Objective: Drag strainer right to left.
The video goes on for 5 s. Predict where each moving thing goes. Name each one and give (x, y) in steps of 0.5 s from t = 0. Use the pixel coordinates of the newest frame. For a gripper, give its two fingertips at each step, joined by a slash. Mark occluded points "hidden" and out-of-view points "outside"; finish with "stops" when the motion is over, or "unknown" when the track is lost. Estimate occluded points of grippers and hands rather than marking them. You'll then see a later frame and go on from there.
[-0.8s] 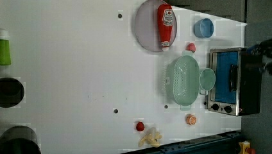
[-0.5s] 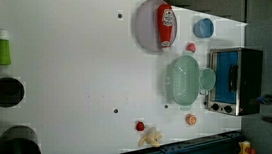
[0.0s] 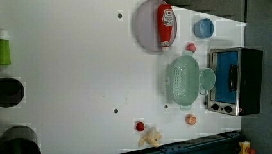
green strainer: (183, 80) (183, 80) (183, 80) (183, 80) (180, 80) (176, 80) (170, 81) (160, 85) (150, 88) (140, 85) (128, 86)
black robot gripper: outside outside (190, 80)/(195, 97) (180, 72)/(182, 90) (171, 75)/(172, 92) (166, 75)/(166, 92) (161, 75)/(161, 93) (148, 79)/(150, 98) (136, 81)/(140, 101) (125, 75)/(127, 97) (112, 75)/(114, 97)

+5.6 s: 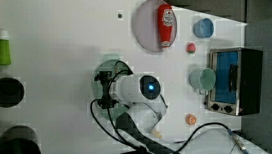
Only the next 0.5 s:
black robot gripper: (95, 79)/(97, 101) (104, 87)/(108, 109)

